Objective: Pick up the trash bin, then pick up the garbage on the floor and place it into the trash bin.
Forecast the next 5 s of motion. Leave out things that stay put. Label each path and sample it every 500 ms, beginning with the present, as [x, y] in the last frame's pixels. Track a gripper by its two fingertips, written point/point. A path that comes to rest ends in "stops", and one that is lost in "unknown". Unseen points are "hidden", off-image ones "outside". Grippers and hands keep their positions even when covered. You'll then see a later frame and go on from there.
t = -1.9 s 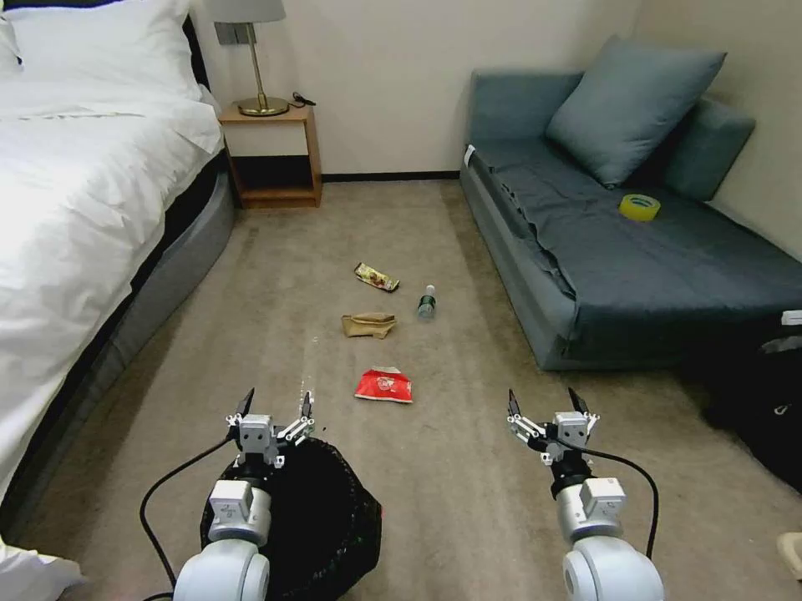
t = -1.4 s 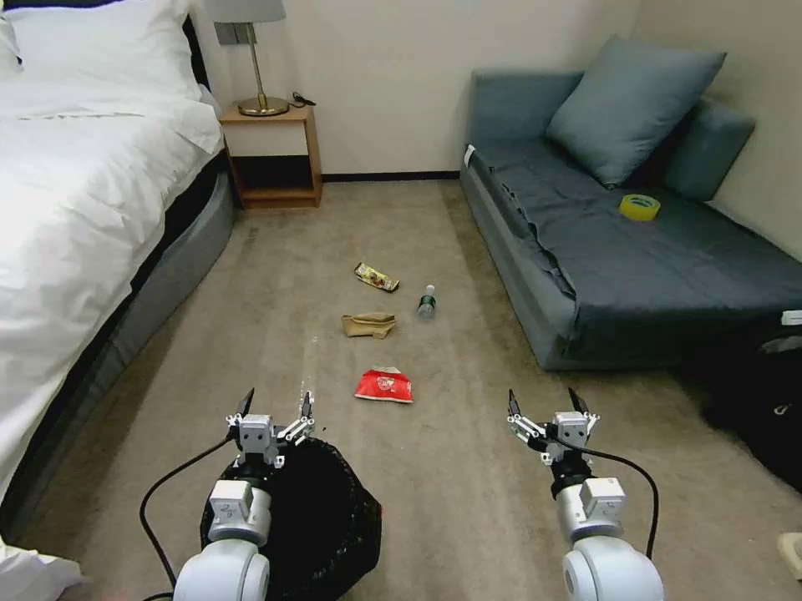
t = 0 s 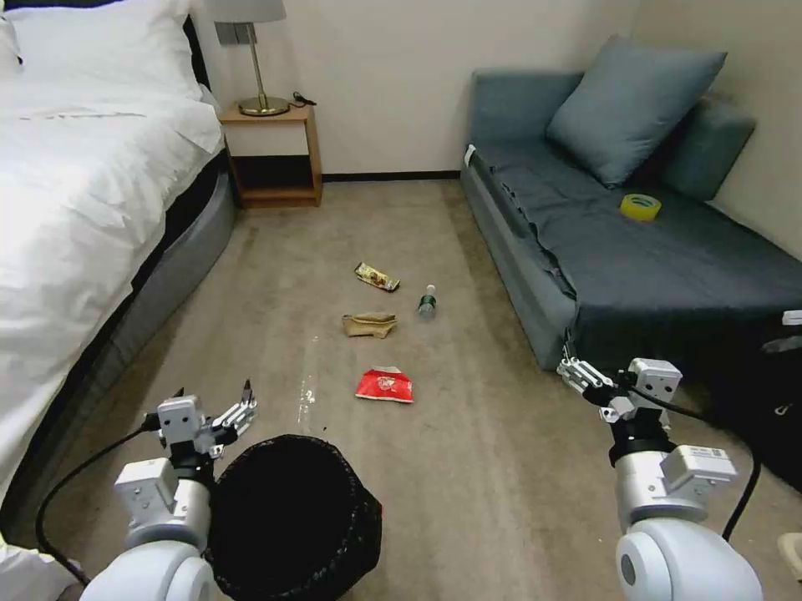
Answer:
black lined trash bin: [292, 518] [292, 518] [292, 518] [292, 518] [292, 518] [293, 518] [286, 514] [264, 502] [248, 478] [252, 471] [244, 461]
red paper wrapper: [383, 386] [383, 386] [383, 386] [383, 386] [383, 386] [385, 386] [385, 386] [383, 386] [383, 386] [383, 391] [383, 426]
small plastic bottle with green label: [426, 303] [426, 303] [426, 303] [426, 303] [426, 303] [427, 303] [428, 303] [426, 303] [426, 303] [427, 307] [430, 328]
brown paper bag: [368, 326] [368, 326] [368, 326] [368, 326] [368, 326] [370, 326] [370, 326] [368, 326] [368, 326] [368, 329] [368, 354]
yellow snack wrapper: [377, 277] [377, 277] [377, 277] [377, 277] [377, 277] [378, 277] [378, 277] [377, 277] [377, 277] [376, 279] [376, 297]
robot's left gripper: [181, 401]/[249, 389] [185, 449]/[252, 435] [167, 487]/[239, 474] [176, 528]/[243, 514] [186, 542]/[242, 527] [211, 544]/[239, 535] [228, 539]/[231, 538] [191, 492]/[193, 491] [172, 473]/[174, 472] [176, 467]/[178, 466] [170, 460]/[172, 459]
robot's right gripper: [643, 343]/[570, 335] [649, 343]/[576, 335] [655, 344]/[581, 335] [651, 348]/[578, 339] [648, 349]/[576, 341] [647, 350]/[575, 342] [648, 348]/[575, 341] [656, 329]/[582, 321] [645, 326]/[573, 322] [636, 327]/[564, 326] [634, 330]/[562, 330]

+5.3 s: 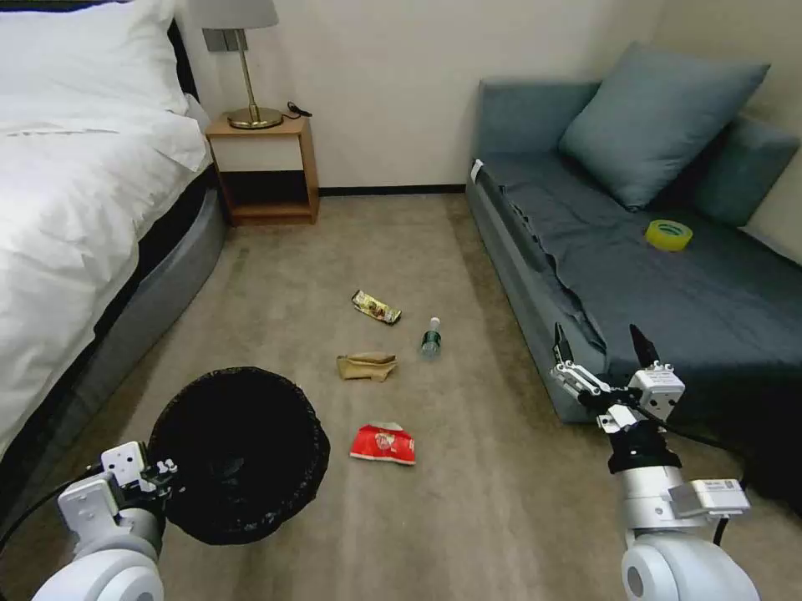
black lined trash bin: [239, 456] [233, 449] [235, 445] [241, 440] [243, 442] [238, 444] [233, 443] stops
red paper wrapper: [383, 444] [382, 487] [381, 518] [381, 525] [381, 525] [381, 525] [381, 525] [381, 524] [384, 518] [391, 508] [389, 500]
small plastic bottle with green label: [431, 339] [433, 365] [434, 382] stops
brown paper bag: [367, 367] [364, 395] [363, 416] stops
yellow snack wrapper: [376, 307] [374, 328] [373, 341] stops
robot's left gripper: [162, 457]/[164, 456] [157, 453]/[159, 452] [161, 449]/[162, 448] [171, 441]/[173, 440] [171, 449]/[173, 448] [167, 451]/[169, 450] [160, 452]/[162, 451] stops
robot's right gripper: [631, 331]/[559, 331] [625, 330]/[553, 332] [607, 326]/[538, 331] [488, 364]/[440, 389] [434, 414]/[398, 444] [414, 434]/[383, 469] [403, 475]/[382, 518] [412, 481]/[393, 523] [411, 479]/[394, 520] [412, 484]/[401, 510] [403, 493]/[402, 495]

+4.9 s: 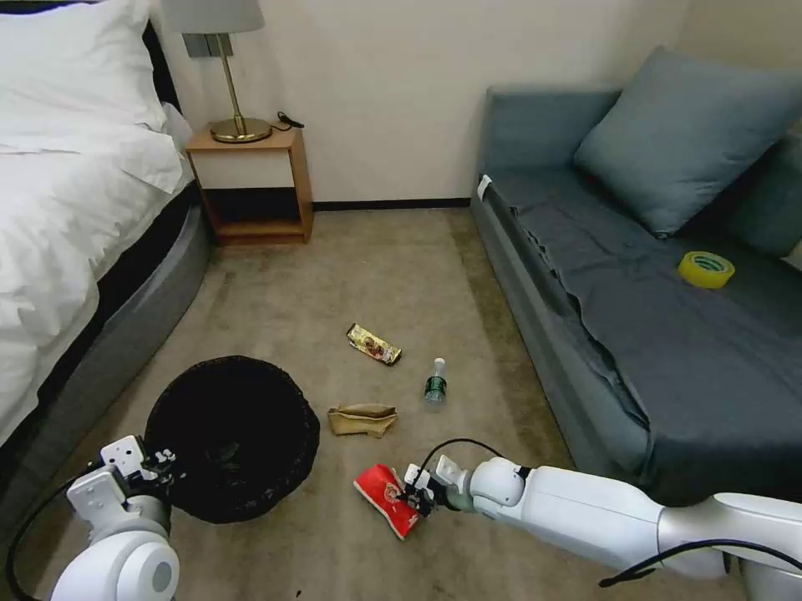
black lined trash bin: [232, 439] [233, 441] [245, 443] [257, 445] [265, 445] [266, 444] [263, 442] [258, 440] [257, 437] [252, 436] [250, 436]
red paper wrapper: [390, 500] [386, 500] [345, 464] [303, 428] [272, 426] [266, 461] [268, 470] [263, 467] [263, 465] [259, 463] [257, 462]
small plastic bottle with green label: [435, 386] [435, 386] [435, 386] [435, 386] [435, 386] [435, 386] hidden [435, 387] [435, 390] [437, 420] [438, 443]
brown paper bag: [362, 421] [362, 421] hidden hidden hidden [362, 421] [362, 421] [362, 422] [361, 425] [358, 461] [355, 490]
yellow snack wrapper: [373, 344] [373, 344] [373, 344] [373, 344] [373, 344] [373, 344] [373, 344] [373, 345] [372, 348] [370, 371] [369, 390]
robot's left gripper: [160, 448]/[162, 448] [161, 449]/[163, 448] [169, 447]/[171, 446] [193, 451]/[194, 450] [195, 448]/[197, 447] [199, 450]/[200, 450] [196, 447]/[198, 446] [185, 445]/[187, 444] stops
robot's right gripper: [404, 491]/[402, 497] [400, 492]/[400, 492] [408, 433]/[408, 434] [350, 376]/[349, 377] [296, 421]/[296, 421] [285, 413]/[267, 437] [417, 267]/[369, 300] [572, 309]/[501, 324] [555, 350]/[486, 359] [546, 350]/[478, 361] [540, 349]/[474, 361]

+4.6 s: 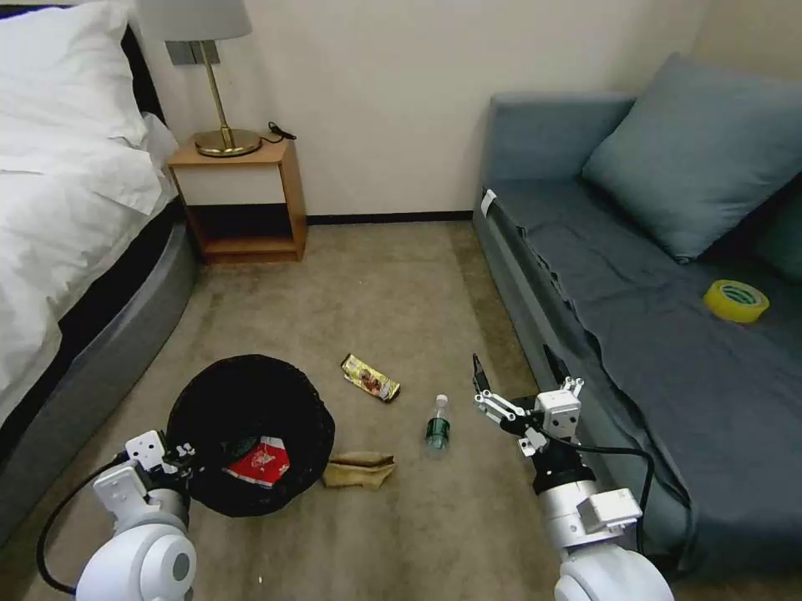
black lined trash bin: [251, 436] [249, 436] [247, 437] [241, 443] [235, 447] [233, 448] [230, 448] [229, 448] [237, 448] [243, 447] [246, 446]
red paper wrapper: [258, 462] [257, 462] [255, 463] [250, 469] [245, 473] [243, 474] [240, 474] [239, 475] [245, 474] [251, 473] [254, 474]
small plastic bottle with green label: [437, 427] [439, 447] [440, 463] [440, 463] [440, 463] [441, 461] [443, 460] [445, 454] [392, 402] [295, 399] [249, 427]
brown paper bag: [357, 470] [354, 495] [352, 515] stops
yellow snack wrapper: [370, 377] [368, 394] [367, 407] stops
robot's left gripper: [181, 441]/[182, 441] [183, 442]/[184, 441] [180, 445]/[181, 444] [176, 453]/[178, 453] [166, 459]/[167, 458] [157, 461]/[159, 460] [157, 461]/[158, 460] [159, 459]/[161, 458] [168, 459]/[170, 459] [176, 456]/[178, 455] [178, 455]/[180, 454]
robot's right gripper: [545, 350]/[477, 361] [537, 348]/[472, 360] [496, 360]/[444, 368] [473, 398]/[430, 404] [458, 431]/[420, 443] [453, 444]/[419, 457] [449, 453]/[428, 461] [450, 453]/[443, 455] [414, 387]/[407, 389] [261, 402]/[251, 407] [262, 430]/[243, 445]

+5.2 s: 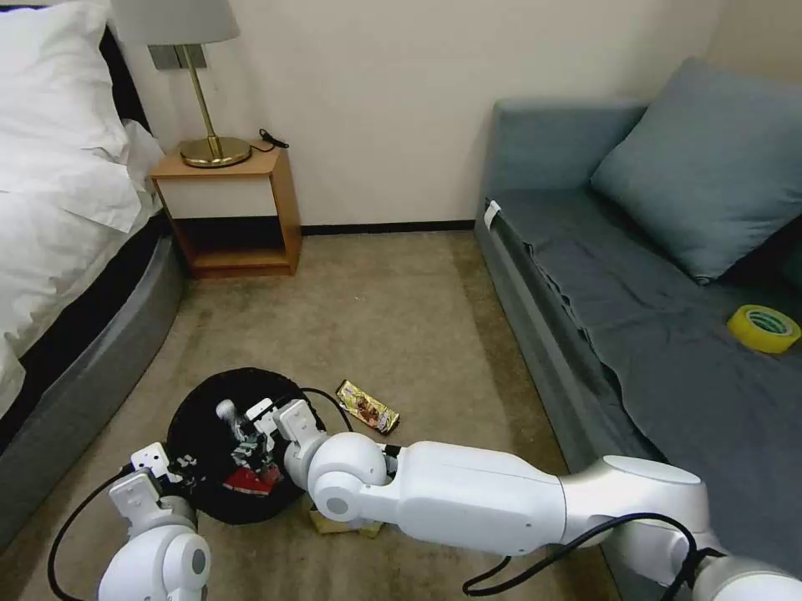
small plastic bottle with green label: [246, 434] [252, 457] [247, 453] [246, 455] [245, 456] [244, 457] [243, 457] [243, 457] [243, 458] [246, 456] hidden
brown paper bag: [352, 515] [352, 515] [352, 515] [352, 515] [352, 515] [352, 515] [352, 514] [352, 514] [359, 448] [267, 399] [229, 423]
robot's right gripper: [263, 424]/[233, 445] [281, 340]/[231, 374] [374, 337]/[350, 379] [369, 428]/[355, 473] [362, 471]/[348, 515] [364, 482]/[352, 524] [365, 499]/[358, 525] [363, 511]/[363, 511] [379, 454]/[379, 455] [295, 381]/[295, 381] [245, 431]/[245, 432]

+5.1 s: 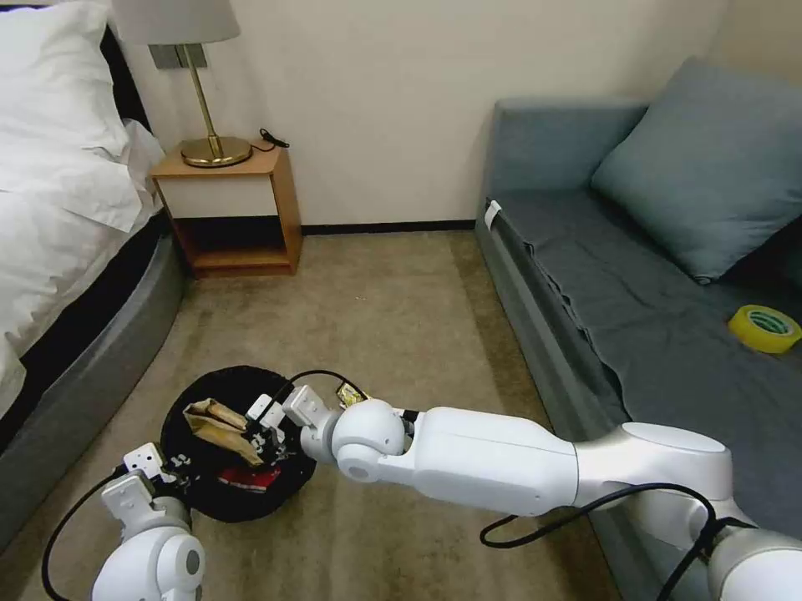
black lined trash bin: [241, 444] [241, 444] [238, 443] [237, 443] [236, 438] [237, 437] [235, 438] [229, 439] [223, 440] stops
small plastic bottle with green label: hidden [248, 452] [245, 451] [244, 451] [244, 445] [245, 443] [243, 444] [237, 445] [232, 446] stops
brown paper bag: [226, 431] [233, 468] [228, 473] [227, 473] [227, 469] [229, 467] [227, 468] [222, 469] [216, 470] stops
yellow snack wrapper: [367, 407] hidden [367, 407] [367, 407] [367, 410] [367, 435] [366, 465] [366, 470] stops
robot's left gripper: [173, 454]/[174, 453] [172, 454]/[174, 453] [168, 454]/[169, 454] [168, 452]/[169, 451] [168, 444]/[170, 443] [168, 445]/[170, 444] [169, 446]/[170, 445] [163, 449]/[165, 448] [154, 451]/[156, 450] [146, 456]/[148, 455] [149, 457]/[151, 456]
robot's right gripper: [249, 433]/[246, 436] [259, 384]/[234, 412] [444, 222]/[391, 256] [569, 289]/[499, 303] [529, 356]/[461, 366] [516, 362]/[450, 372] [506, 352]/[442, 366] [477, 360]/[418, 377] [435, 345]/[385, 365] [356, 400]/[322, 431] [350, 448]/[326, 486]

